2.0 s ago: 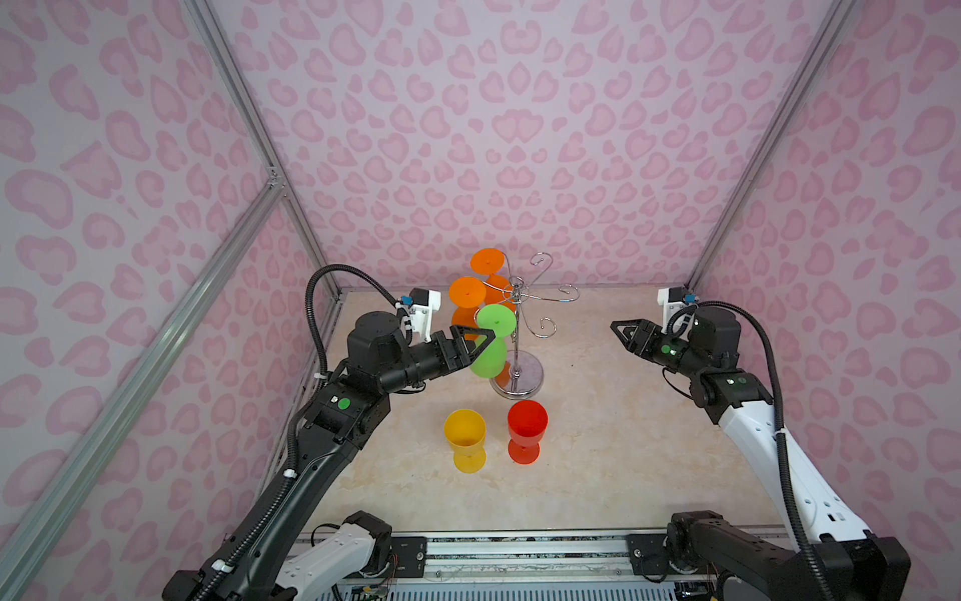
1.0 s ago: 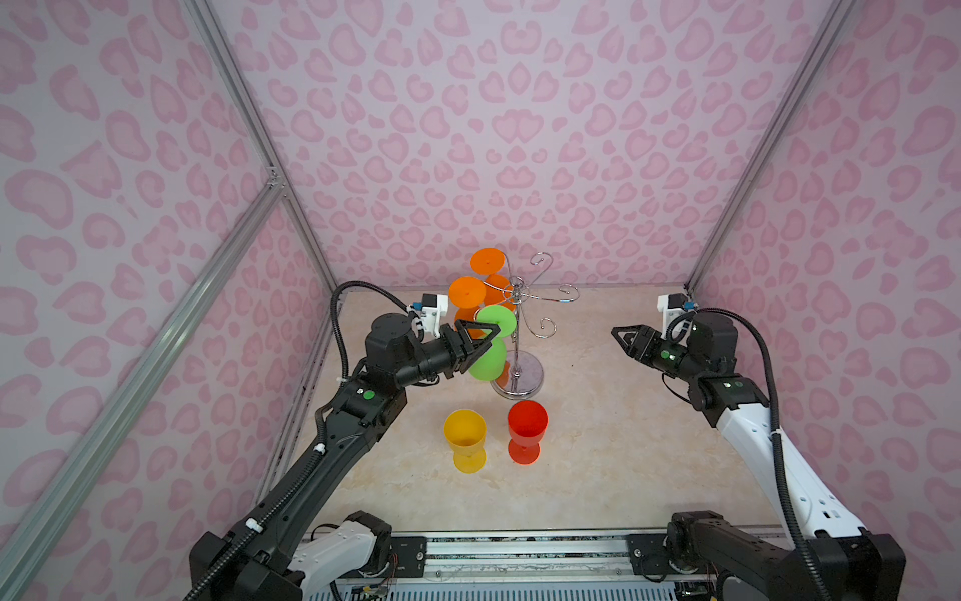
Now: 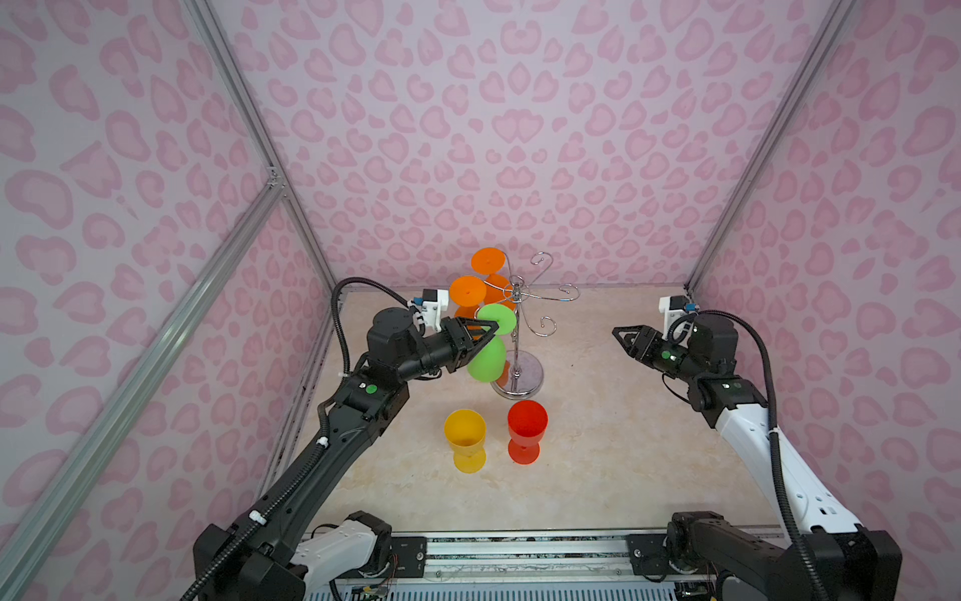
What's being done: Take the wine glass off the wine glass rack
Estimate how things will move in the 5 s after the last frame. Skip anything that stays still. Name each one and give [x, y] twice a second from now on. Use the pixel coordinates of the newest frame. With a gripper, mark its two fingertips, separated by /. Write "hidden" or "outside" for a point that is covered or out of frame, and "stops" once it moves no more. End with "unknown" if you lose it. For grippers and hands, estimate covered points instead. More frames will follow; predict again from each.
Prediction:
green plastic wine glass: [491, 343] [490, 338] [491, 334] [493, 329] [489, 327] [483, 325] [486, 321] [492, 321] [501, 320] stops

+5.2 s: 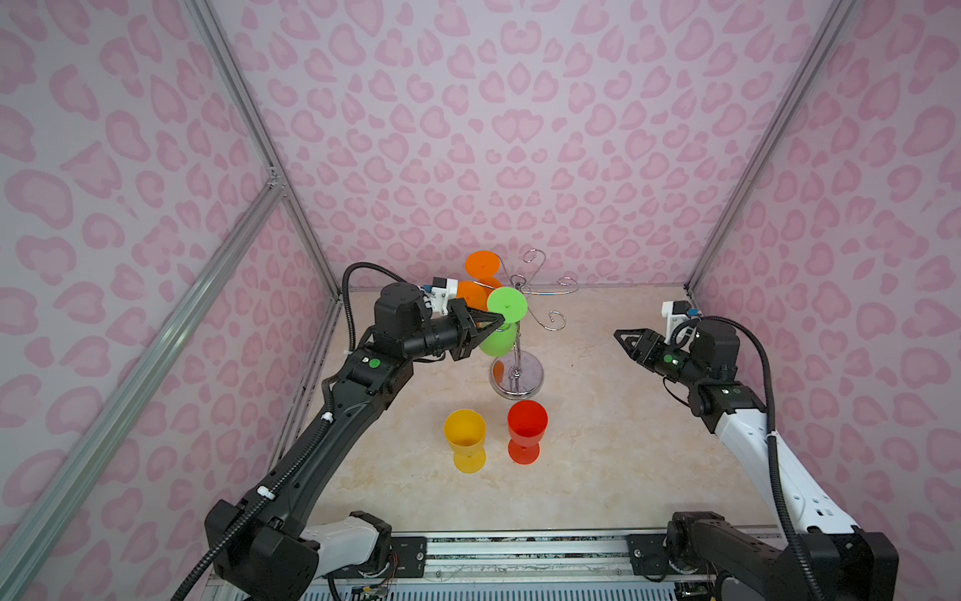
green plastic wine glass: [502, 322] [498, 327] [501, 329] [506, 331] [513, 333] [518, 332] [523, 332] [526, 319] [538, 277] [561, 270] [572, 258]
robot's left gripper: [503, 320]/[504, 318] [497, 322]/[498, 320] [501, 323]/[501, 321] [508, 321]/[508, 320] [517, 328]/[518, 326] [516, 329]/[517, 327] [516, 334]/[517, 332] [514, 328]/[515, 326] [524, 288]/[524, 287] [542, 279]/[541, 278] [551, 272]/[550, 271]
robot's right gripper: [616, 333]/[625, 339] [615, 336]/[624, 342] [614, 338]/[623, 345] [614, 340]/[622, 347] [614, 340]/[622, 347] [615, 336]/[623, 343] [615, 337]/[623, 344] [617, 336]/[626, 343] [629, 322]/[635, 327] [643, 291]/[636, 292] [633, 284]/[618, 278]

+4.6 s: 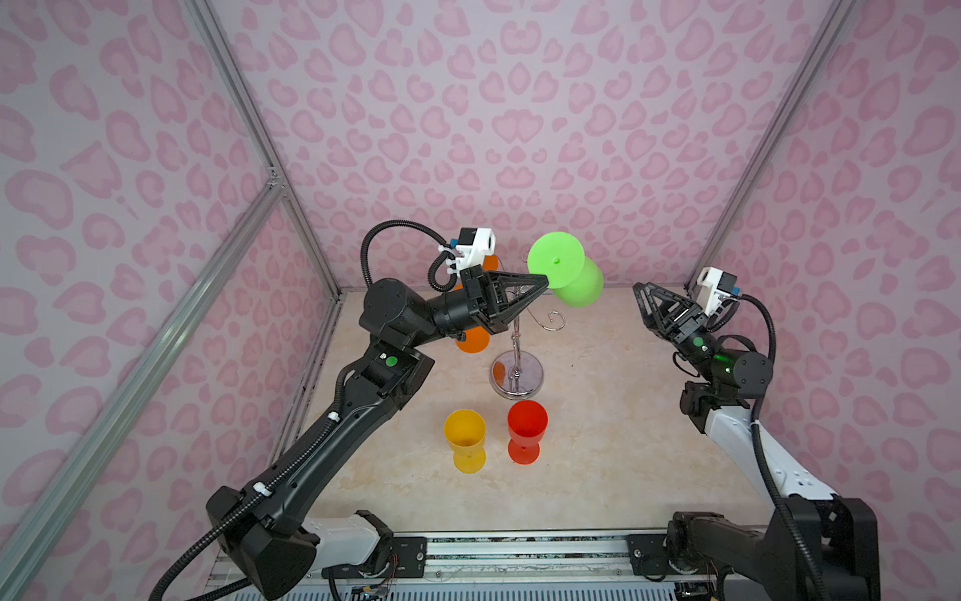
green plastic wine glass: [566, 269] [574, 255] [580, 254] [583, 256] [594, 265] [615, 264] [641, 258] [634, 336] [588, 398] [583, 416] [578, 417]
robot's left gripper: [546, 281]/[546, 280] [552, 271]/[552, 269] [557, 266]/[556, 265] [556, 262]/[554, 261] [551, 254]/[549, 252] [565, 267]/[549, 250] [560, 279]/[549, 272] [489, 280]/[510, 284] [449, 291]/[479, 294] stops
robot's right gripper: [647, 285]/[636, 285] [627, 284]/[612, 279] [615, 283]/[602, 277] [613, 288]/[606, 283] [622, 298]/[622, 298] [636, 293]/[635, 292] [665, 259]/[665, 259] [633, 350]/[634, 350] [590, 405]/[590, 405] [576, 421]/[576, 421] [571, 425]/[578, 421]

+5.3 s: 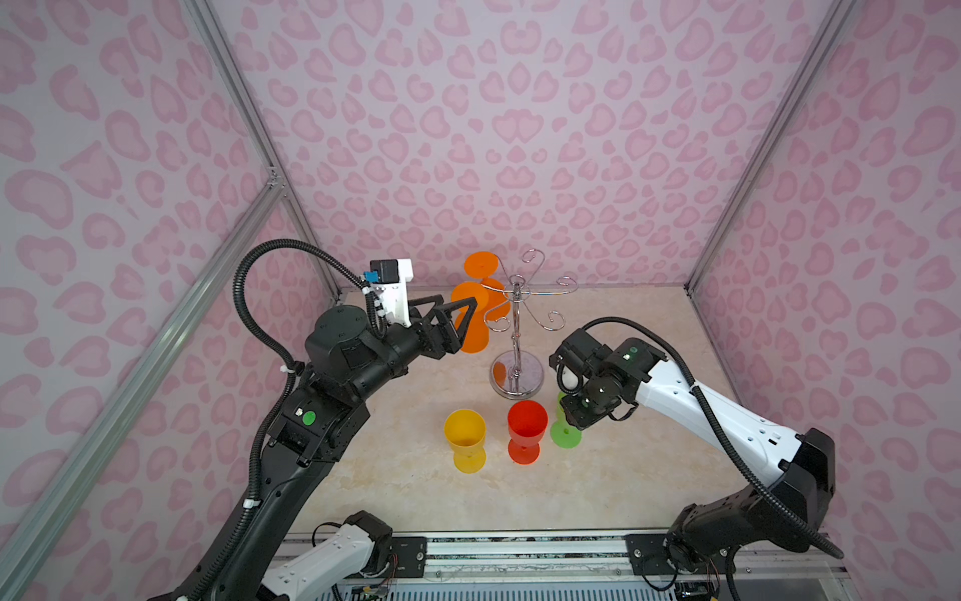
robot's left gripper: [442, 297]/[474, 300] [430, 302]/[463, 301] [437, 315]/[450, 297] [452, 314]/[459, 296] [455, 312]/[460, 300] [459, 308]/[463, 298] [459, 305]/[462, 299] [460, 303]/[461, 302] [459, 303]/[460, 302] [456, 296]/[456, 295] [455, 294]/[455, 293]
robot's right gripper: [569, 422]/[581, 414] [588, 396]/[604, 389] [636, 371]/[654, 368] [649, 358]/[667, 357] [649, 355]/[667, 356] [645, 356]/[663, 356] stops

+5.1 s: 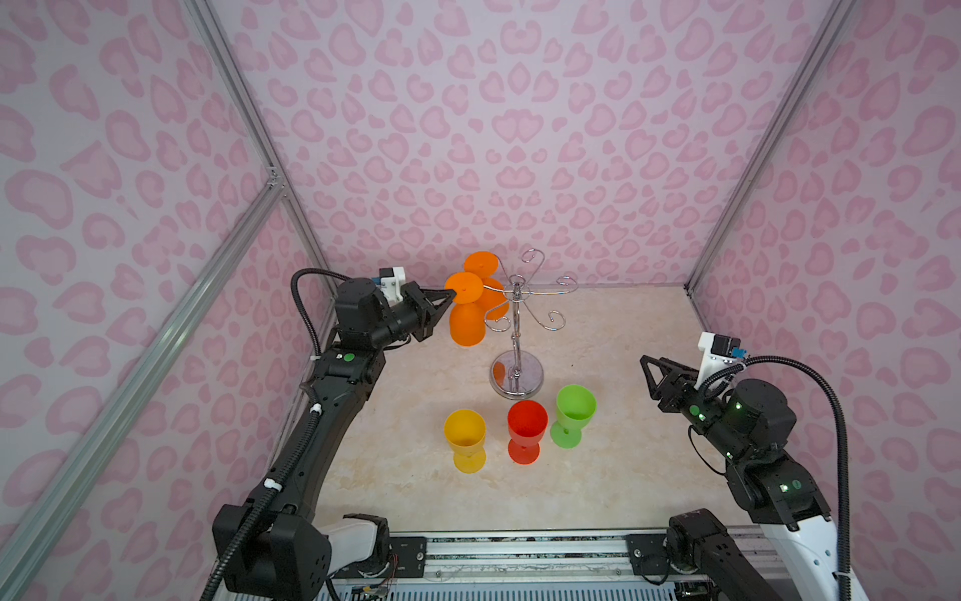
orange plastic wine glass: [466, 310] [464, 307] [473, 304] [476, 310] [479, 317] [473, 318] [458, 314] [465, 270] [524, 255] [567, 257] [581, 261]
robot's left gripper: [454, 294]/[454, 292] [452, 290]/[453, 288] [463, 287]/[463, 286] [471, 292]/[471, 290] [470, 301]/[470, 299] [455, 315]/[456, 313] [438, 307]/[438, 305] [430, 265]/[429, 264] [499, 243]/[498, 242] [529, 255]/[528, 254] [535, 258]/[534, 257]
robot's right gripper: [642, 357]/[657, 360] [645, 359]/[660, 362] [644, 360]/[659, 362] [642, 359]/[657, 362] [641, 358]/[655, 361] [640, 357]/[653, 360] [638, 350]/[651, 353] [635, 343]/[646, 345] [617, 318]/[620, 317] [635, 293]/[635, 286] [641, 282]/[632, 273]

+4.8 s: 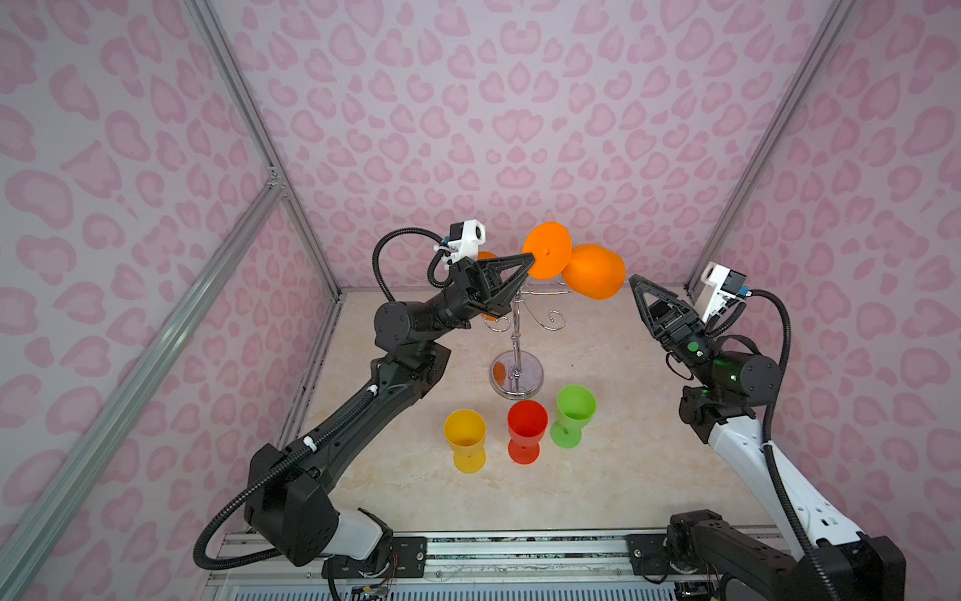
orange plastic wine glass: [575, 261] [590, 261] [600, 269] [612, 272] [667, 241] [662, 304] [629, 353] [600, 377] [594, 374] stops
robot's left gripper: [534, 259]/[533, 259] [543, 258]/[542, 257] [546, 253]/[544, 252] [553, 256]/[536, 245] [561, 278]/[539, 266] [561, 288]/[552, 285] [538, 293]/[546, 300] [532, 300]/[544, 308] [529, 305]/[542, 313] [529, 308]/[542, 315] [509, 299]/[524, 304]
robot's right gripper: [639, 285]/[633, 278] [635, 283]/[624, 274] [626, 288]/[622, 284] [634, 291]/[633, 290] [676, 252]/[676, 252] [660, 311]/[660, 311] [610, 362]/[611, 362] [590, 375]/[591, 375] [581, 376]/[588, 374] [582, 366]/[591, 364] [595, 352]/[608, 350]

